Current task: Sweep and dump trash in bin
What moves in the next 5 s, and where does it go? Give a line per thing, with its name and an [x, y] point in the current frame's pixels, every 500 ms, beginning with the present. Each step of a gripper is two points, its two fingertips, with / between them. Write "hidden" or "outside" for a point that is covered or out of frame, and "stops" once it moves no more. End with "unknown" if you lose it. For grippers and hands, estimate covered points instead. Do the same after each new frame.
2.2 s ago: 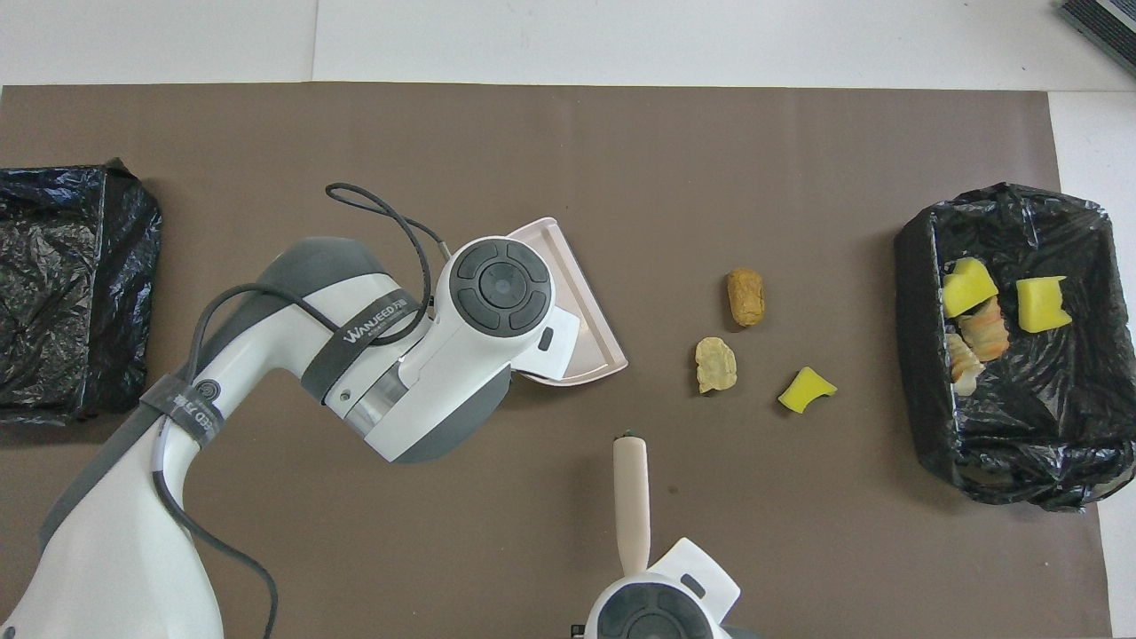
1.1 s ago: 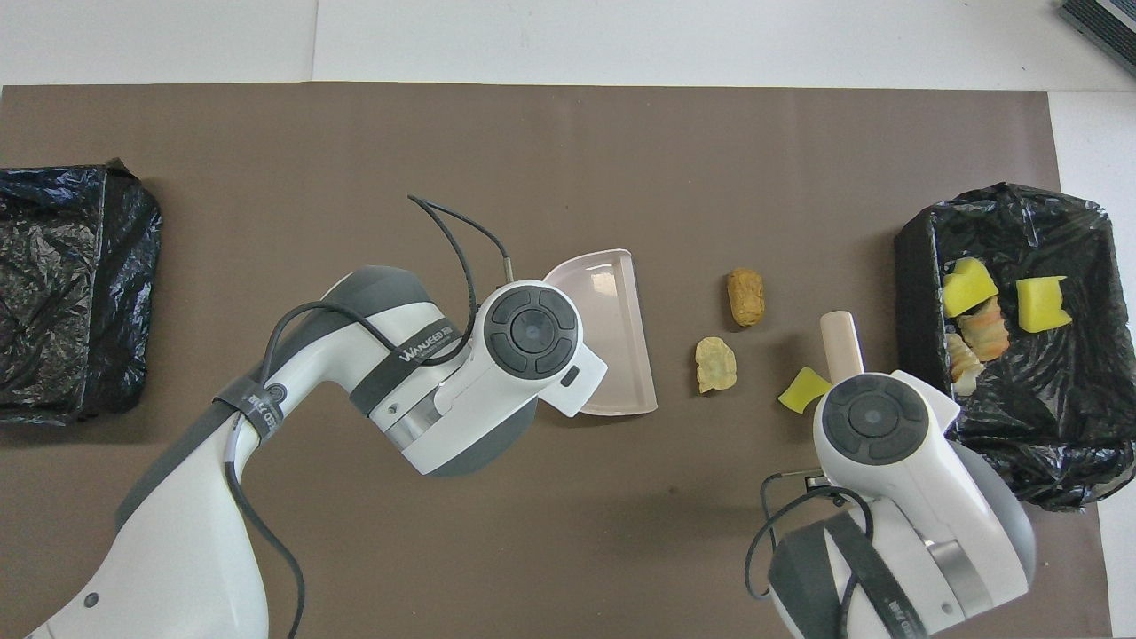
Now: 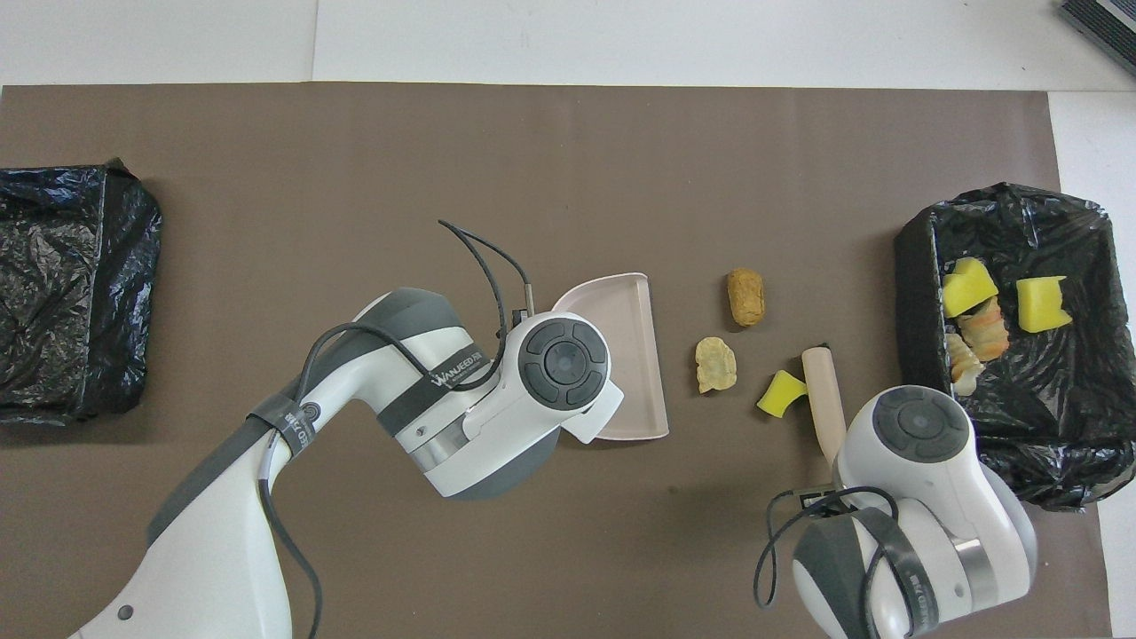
beige dustpan: [588, 362] [584, 362] [584, 362] [580, 367] [574, 367] [565, 371] [558, 373] [554, 373] [556, 369] [556, 365] [490, 355]
beige hand brush: [836, 454] [746, 447] [676, 447] [707, 437] [793, 370] [824, 347] [779, 385] [687, 443] [699, 439] [714, 435] [715, 447]
yellow sponge piece: [781, 392] [715, 410] [626, 401] [623, 403] [619, 399] [611, 398] [607, 398] hidden hidden hidden hidden
pale pastry piece: [715, 364] [709, 362] [642, 359] [641, 362] [650, 359] [649, 359] [646, 359] hidden hidden [584, 373] [511, 367]
brown nugget: [745, 296] [745, 296] [745, 296] [745, 296] [745, 296] [743, 298] [708, 321] [624, 372] [619, 372] [613, 371] [544, 365]
robot's left gripper: [522, 377]/[520, 354] [518, 377]/[516, 354] [518, 376]/[516, 354] [514, 385]/[511, 363] [509, 391]/[504, 370] [500, 397]/[494, 376] [493, 404]/[486, 383] [492, 405]/[485, 384] [498, 401]/[491, 380] [490, 387]/[485, 365] [425, 374]/[423, 352]
robot's right gripper: [855, 508]/[836, 510] [757, 501]/[739, 501] [676, 508]/[659, 506] [722, 504]/[703, 506] [843, 418]/[825, 427] [871, 370]/[855, 380] [804, 437]/[788, 445] [718, 496]/[702, 503] [698, 508]/[681, 513] [747, 484]/[729, 491] [789, 488]/[768, 493]

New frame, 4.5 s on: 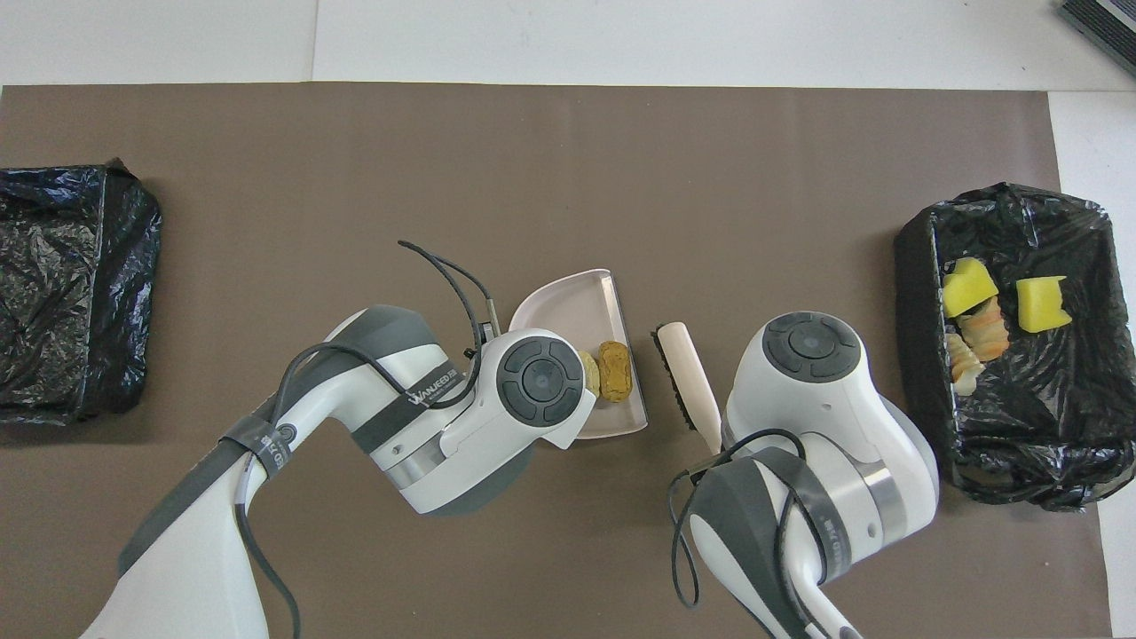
beige dustpan: [557, 366] [491, 355] [400, 339] [209, 302] [28, 269] hidden hidden hidden hidden hidden hidden
beige hand brush: [714, 435] [715, 446] [686, 473] [610, 514] [578, 530] [568, 531] stops
yellow sponge piece: hidden hidden [375, 363] [183, 332] [27, 309] hidden hidden hidden hidden hidden hidden
pale pastry piece: [586, 373] [512, 367] [415, 356] [224, 325] [66, 296] hidden hidden [10, 340] stops
brown nugget: [614, 371] [546, 365] [454, 354] [264, 320] [63, 288] hidden hidden [49, 378] stops
robot's left gripper: [491, 387]/[486, 365] [427, 374]/[424, 352] [314, 355]/[312, 331] [112, 329]/[107, 304] outside outside outside outside outside outside outside
robot's right gripper: [746, 484]/[728, 491] [790, 488]/[769, 492] [709, 541]/[688, 543] [615, 590]/[594, 591] [593, 596]/[573, 598] [579, 592]/[560, 593] [582, 596]/[563, 597] [584, 596]/[562, 597] [599, 588]/[543, 592] [638, 486]/[570, 489] [735, 360]/[662, 363]

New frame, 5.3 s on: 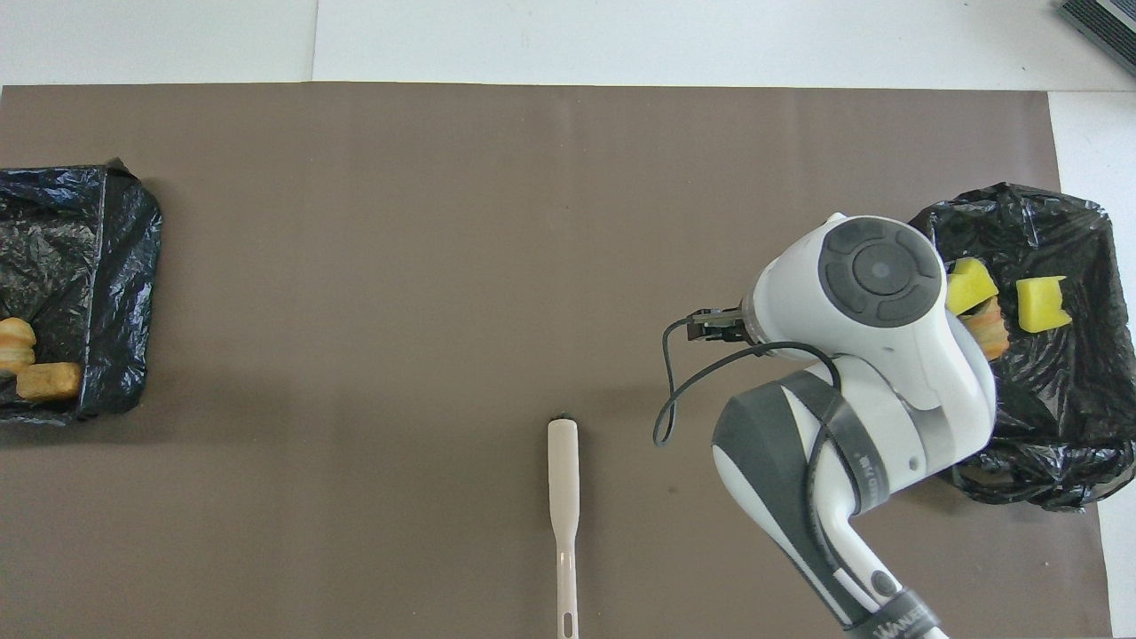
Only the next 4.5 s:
beige dustpan: hidden [34, 263] [257, 272] [442, 277] [531, 268] [552, 271] [557, 280] stops
robot's left gripper: outside outside [148, 313]/[130, 289] [424, 364]/[401, 354] [544, 323]/[521, 324] [563, 327]/[532, 325] [536, 330]/[467, 314] [417, 317]/[339, 305] [235, 327]/[142, 311] [112, 320]/outside
robot's right gripper: [789, 323]/[713, 327] [977, 268]/[886, 278] [1107, 323]/[1004, 320] [1106, 334]/[1004, 331] [1102, 340]/[1003, 343] [1096, 324]/[997, 329] stops

